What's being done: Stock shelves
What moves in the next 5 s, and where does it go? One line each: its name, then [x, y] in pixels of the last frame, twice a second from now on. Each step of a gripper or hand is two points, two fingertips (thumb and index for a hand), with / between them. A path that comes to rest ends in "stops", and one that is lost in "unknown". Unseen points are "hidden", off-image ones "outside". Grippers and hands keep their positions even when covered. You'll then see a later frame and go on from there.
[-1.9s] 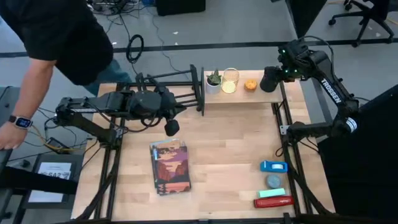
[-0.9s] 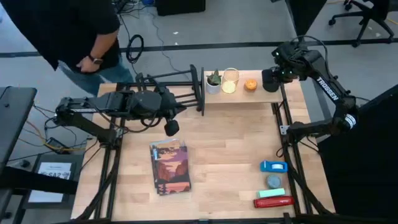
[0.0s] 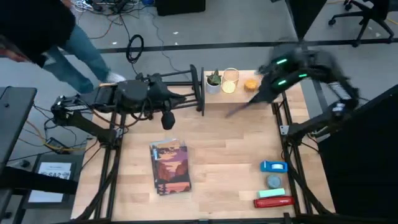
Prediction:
purple pen: [238, 110] [208, 151] [199, 155] [194, 153] stops
right gripper: [250, 104]/[248, 102] [212, 141]/[210, 140] [200, 146]/[198, 145] [194, 137]/[188, 134] [221, 107]/[213, 101] [233, 89]/[226, 82] [241, 88]/[234, 81] [232, 100]/[235, 90] [229, 98]/[238, 87] [227, 93]/[237, 82] [223, 89]/[234, 78]
human hand: [12, 52]/[24, 60] [35, 49]/[35, 55] [30, 22]/[32, 30] outside outside outside outside outside outside outside outside

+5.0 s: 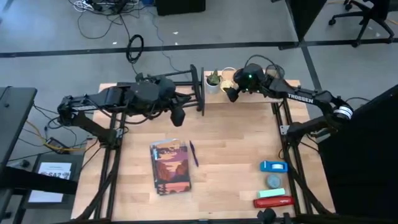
gold wire cup: [228, 80] [228, 83] [230, 92] [227, 114] [211, 134] [199, 136] stops
left gripper: [191, 99]/[191, 96] [191, 99]/[191, 96] [192, 99]/[192, 96] [188, 103]/[188, 101] [179, 111]/[179, 109] [175, 115]/[175, 113] [175, 114]/[175, 112] [176, 111]/[176, 108] [177, 105]/[177, 103] stops
right gripper: [223, 89]/[234, 78] [223, 91]/[229, 78] [226, 99]/[230, 86] [224, 122]/[227, 108] [208, 142]/[211, 128] [197, 144]/[202, 129] [208, 137]/[213, 121] [222, 112]/[226, 97] [219, 97]/[224, 83] [213, 96]/[219, 81] [210, 96]/[217, 81]

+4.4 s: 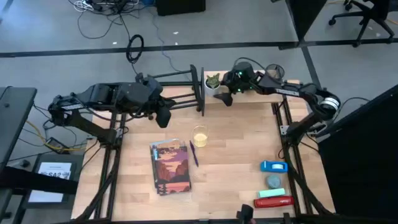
succulent in white pot: [212, 85] [211, 85] [211, 86] [218, 83] [232, 124] [229, 134] [221, 136] stops
right gripper: [213, 96]/[220, 82] [210, 96]/[217, 81] [207, 96]/[215, 80] [213, 94]/[223, 77] [231, 134]/[238, 117] [228, 144]/[234, 128] [217, 144]/[225, 129] [224, 144]/[227, 129] [234, 132]/[238, 116] [239, 103]/[254, 95] [239, 96]/[254, 88]

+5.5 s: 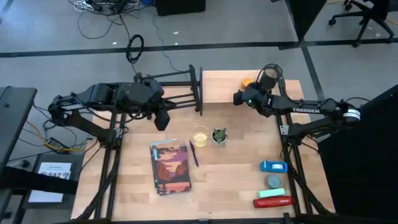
small orange pumpkin: [248, 84] [244, 83] [241, 83] [235, 87] [232, 128] [230, 162] [212, 161] [202, 160] stops
left gripper: [177, 107]/[177, 105] [177, 107]/[177, 105] [177, 107]/[177, 105] [177, 107]/[177, 105] [177, 108]/[177, 106] [177, 111]/[177, 108] [177, 112]/[177, 109] [177, 112]/[177, 110] [177, 112]/[177, 110] [181, 101]/[181, 99] [181, 98]/[181, 96]
right gripper: [239, 89]/[254, 82] [237, 88]/[250, 81] [234, 88]/[247, 79] [229, 94]/[241, 83] [230, 136]/[235, 121] [231, 170]/[231, 155] [212, 168]/[213, 154] [201, 169]/[200, 152] [212, 152]/[211, 131] [249, 75]/[263, 66] [253, 77]/[263, 70]

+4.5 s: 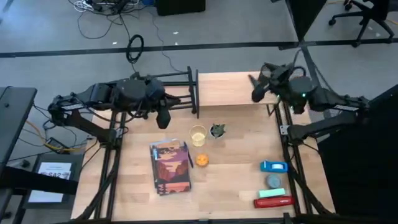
black mesh pen holder: [268, 77] [268, 77] [268, 78] [262, 96] [252, 125] [246, 145] stops
left gripper: [181, 101]/[181, 99] [181, 98]/[181, 96] [181, 95]/[181, 93] [181, 94]/[181, 91] [181, 94]/[181, 91] [181, 101]/[181, 98] [172, 108]/[172, 105] [153, 105]/[153, 102] [142, 105]/[142, 102] [141, 108]/[141, 106] [152, 114]/[151, 111]
right gripper: [249, 75]/[263, 66] [253, 77]/[263, 70] [258, 78]/[263, 74] [255, 96]/[257, 93] [247, 125]/[249, 123] [241, 148]/[242, 145] [243, 151]/[243, 145] [249, 145]/[247, 136] [260, 125]/[260, 118] [261, 114]/[260, 110] [251, 117]/[250, 113]

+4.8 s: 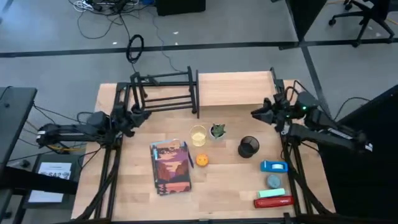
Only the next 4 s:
right gripper: [252, 116]/[251, 113] [250, 117]/[249, 113] [248, 118]/[248, 114] [248, 131]/[247, 127] [247, 138]/[247, 134] [247, 142]/[247, 139] stops

